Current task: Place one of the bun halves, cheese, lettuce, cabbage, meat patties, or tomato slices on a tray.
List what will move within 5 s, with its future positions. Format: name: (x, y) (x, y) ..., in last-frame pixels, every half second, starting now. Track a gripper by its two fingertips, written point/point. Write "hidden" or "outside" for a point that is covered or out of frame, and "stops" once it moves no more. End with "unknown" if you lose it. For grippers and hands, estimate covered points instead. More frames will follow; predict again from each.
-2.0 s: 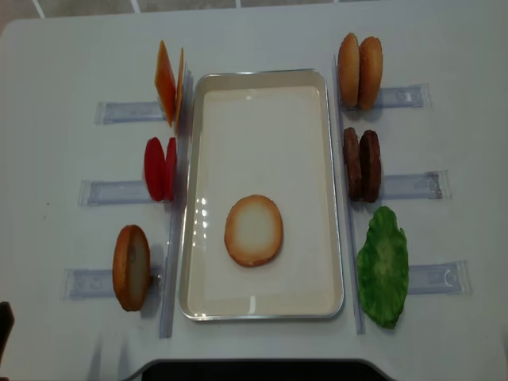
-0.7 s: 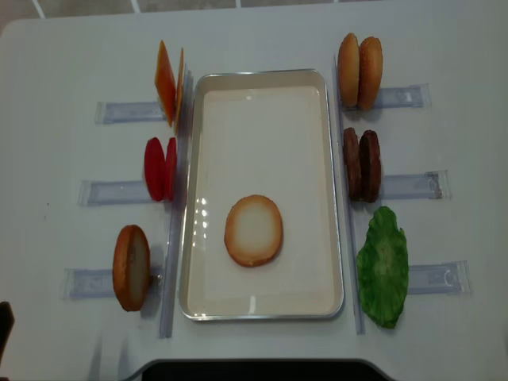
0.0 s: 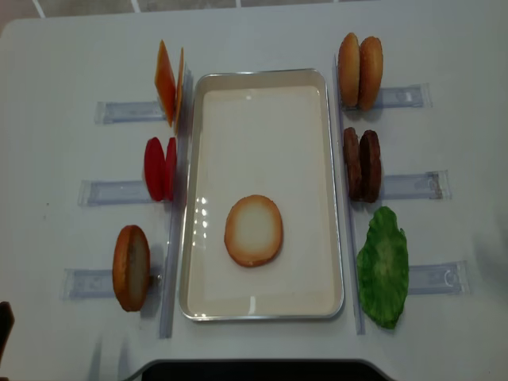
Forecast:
green lettuce leaf: (383, 267) (383, 267) (383, 267) (383, 267) (383, 267) (383, 267) (381, 266) (382, 262) (384, 260) (379, 253) (316, 239)
right gripper: outside outside (454, 276)/(459, 282) (410, 255)/(417, 261) (385, 241)/(395, 252) (376, 244)/(389, 259) (367, 248)/(384, 263) (383, 253)/(391, 260) (390, 251)/(397, 257) (383, 245)/(388, 251) (322, 233)/(326, 239)

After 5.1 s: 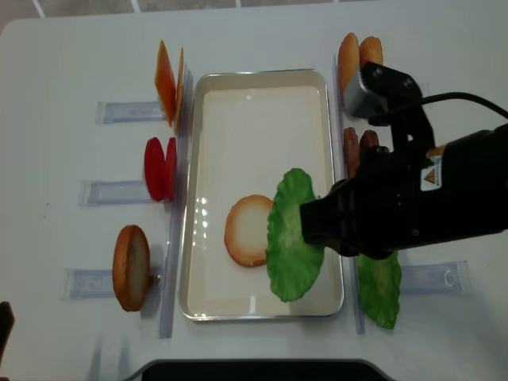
green lettuce leaf: (295, 235) (262, 223) (229, 212) (236, 237) (244, 226) (248, 217) (249, 215) (248, 218) (246, 221) (247, 224) (249, 225)
bun half with pale cut face: (253, 230) (253, 230) (253, 230) (253, 230) (253, 230) (253, 230) (252, 231) (247, 232) (242, 236) stops
right gripper: (303, 229)/(307, 236) (273, 216)/(276, 223) (244, 202)/(245, 210) (245, 228)/(247, 235) (252, 217)/(255, 225) (256, 208)/(258, 215) (259, 206)/(261, 213) (260, 209)/(262, 217) (260, 213)/(263, 220) (259, 216)/(272, 225) (317, 215)/(333, 222)

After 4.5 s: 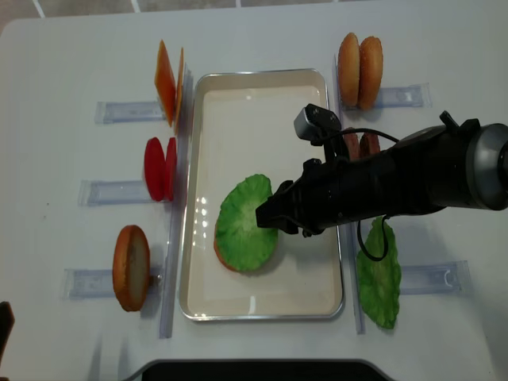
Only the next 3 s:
right gripper: (256, 216)/(269, 225) (315, 215)/(331, 222) (374, 214)/(392, 220) (433, 213)/(454, 218) outside outside outside

